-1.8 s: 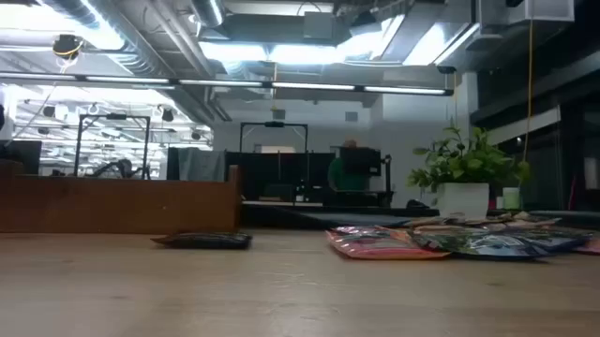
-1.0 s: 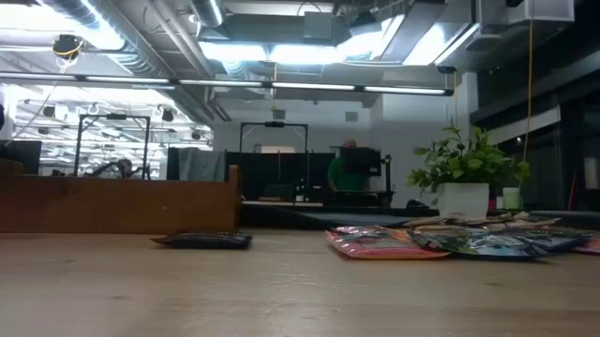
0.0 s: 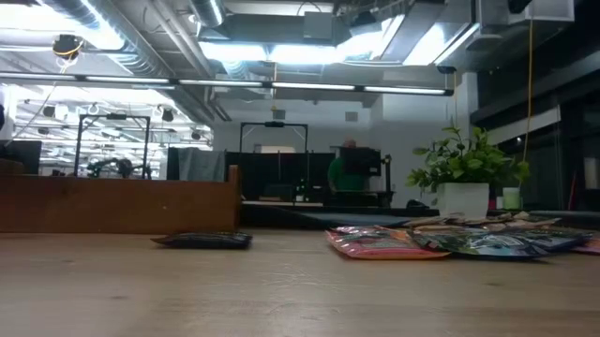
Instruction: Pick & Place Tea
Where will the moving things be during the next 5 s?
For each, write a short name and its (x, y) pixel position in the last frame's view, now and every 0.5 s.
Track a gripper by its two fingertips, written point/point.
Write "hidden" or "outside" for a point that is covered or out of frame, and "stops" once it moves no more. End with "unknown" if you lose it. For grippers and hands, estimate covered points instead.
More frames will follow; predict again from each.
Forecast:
dark green tea packet: (478, 242) (478, 242) (478, 242) (478, 242) (478, 242) (478, 242) (478, 242) (478, 242) (476, 245) (457, 239) (454, 238)
robot's right gripper: outside outside outside (462, 67)/(457, 72) (440, 123)/(437, 126) (428, 102)/(428, 106) (486, 138)/(477, 145) (519, 222)/(500, 222) (519, 256)/(499, 250) (501, 251)/(500, 251) (503, 252)/(499, 251)

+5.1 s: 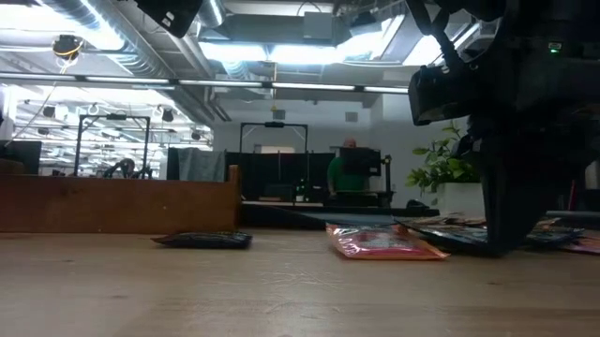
dark green tea packet: (454, 238) (445, 235) (437, 236) (434, 237) (431, 238) (423, 238) (406, 237) (390, 237) (370, 233) (362, 232) (355, 233)
orange-red tea packet: (385, 245) (386, 245) (385, 246) (385, 247) (384, 247) (381, 248) (373, 249) (365, 249) (356, 248) (352, 249) (342, 250)
robot's left gripper: outside outside outside outside outside outside (256, 44)/(243, 33) (287, 154)/(277, 166) (307, 194)/(296, 209) (324, 208)/(314, 224) (291, 220)/(277, 236)
robot's right gripper: (506, 254)/(498, 251) (497, 253)/(482, 245) (495, 248)/(480, 243) (452, 205)/(442, 202) (467, 237)/(466, 236) (470, 262)/(469, 261) (439, 252)/(439, 251) (423, 245)/(423, 245) (404, 239)/(404, 239) (392, 233)/(393, 233) (387, 240)/(388, 241)

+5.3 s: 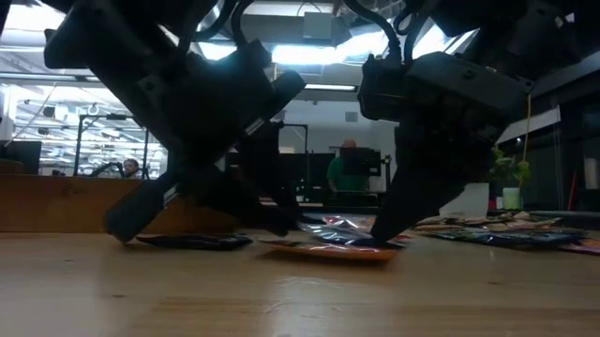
dark green tea packet: (349, 235) (347, 234) (343, 235) (338, 235) (336, 235) (327, 228) (300, 177) (263, 122) (242, 99) (232, 88) (225, 96)
black tea packet: (195, 242) (207, 242) (214, 242) stops
robot's left gripper: (298, 218)/(285, 232) (301, 205)/(291, 219) (300, 217)/(289, 232) (301, 222)/(289, 237) (295, 230)/(294, 231) (288, 214)/(288, 214) (257, 156)/(257, 156) (223, 107)/(223, 107) (203, 98)/(203, 98) (192, 86)/(192, 86) (189, 86)/(189, 86)
robot's right gripper: (379, 243)/(379, 244) (379, 244)/(380, 245) (375, 243)/(376, 244) (369, 239)/(370, 240) (369, 239)/(369, 240) (370, 232)/(370, 237) (350, 206)/(353, 225) (316, 170)/(321, 196) (304, 171)/(310, 192) (267, 127)/(277, 130) (256, 103)/(267, 105)

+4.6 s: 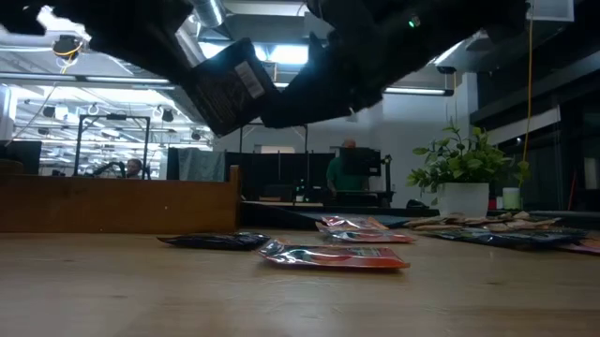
dark green tea packet: (231, 87) (223, 98) (221, 100) (224, 80) (227, 61) (228, 44) (229, 28) (231, 26) (231, 23) (233, 18) (236, 17)
robot's left gripper: (195, 82)/(195, 82) (189, 90)/(189, 90) (188, 89)/(188, 89) (180, 78)/(168, 78) (200, 34)/(185, 51) (194, 25)/(178, 44) (196, 22)/(182, 42) (203, 9)/(195, 23) (201, 13)/(193, 26) stops
robot's right gripper: (263, 121)/(273, 124) (252, 95)/(264, 99) (247, 88)/(248, 89) (254, 72)/(254, 73) (257, 39)/(258, 41) (251, 26)/(251, 28) (248, 16)/(248, 19) (250, 24)/(250, 26) (254, 18)/(254, 20) (254, 14)/(255, 16) (254, 19)/(254, 21)

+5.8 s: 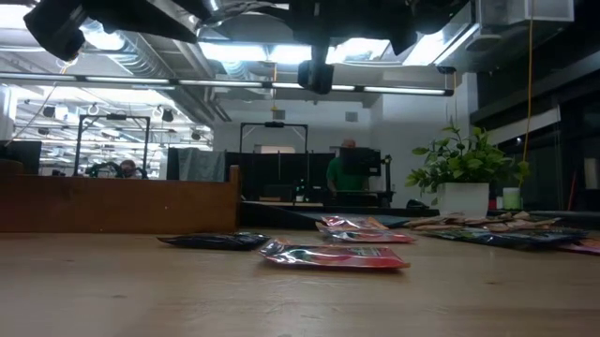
dark green tea packet: (239, 14) (233, 15) (226, 17) (211, 46) (179, 77) (142, 124) (132, 147) (129, 168) (132, 180) stops
robot's left gripper: (210, 19)/(197, 38) (206, 12)/(204, 15) (204, 15)/(204, 15) (194, 25)/(194, 25) (165, 68)/(165, 67) (126, 115)/(126, 115) (119, 135)/(119, 135) (128, 138)/(127, 137) (130, 139)/(126, 136) (196, 59)/(192, 50) (122, 97)/(114, 90)
robot's right gripper: outside/(253, 2) (254, 5)/(254, 7) outside/(254, 23) (267, 59)/(270, 87) (293, 109)/(301, 120) (311, 113)/(321, 122) (311, 114)/(321, 122) (311, 113)/(321, 122) (311, 113)/(320, 121) (311, 105)/(315, 117) (312, 110)/(312, 115)

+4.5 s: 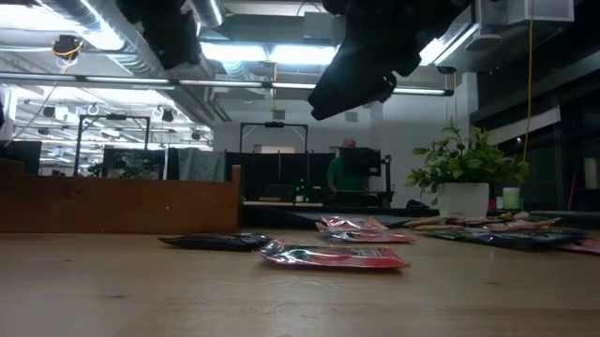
black tea packet: (215, 242) (215, 242) (215, 242) (215, 242) (219, 236) (220, 234) (223, 234) (244, 231) (252, 229) (256, 228) (259, 225)
robot's left gripper: (196, 59)/(192, 50) (122, 97)/(114, 90) (148, 181)/(144, 181) (168, 206)/(168, 207) (176, 260)/(176, 260) (168, 263)/(168, 263) (189, 256)/(189, 256) (212, 246)/(212, 246) (223, 239)/(223, 239) (222, 239)/(220, 241) (212, 231)/(204, 236)
robot's right gripper: (311, 105)/(315, 117) (312, 110)/(312, 115) (310, 175)/(310, 176) (298, 164)/(303, 171) (298, 164)/(306, 175) (273, 202)/(289, 216) (268, 198)/(294, 221) (282, 212)/(306, 230) (275, 218)/(295, 234) (283, 225)/(284, 226) (290, 230)/(291, 230)

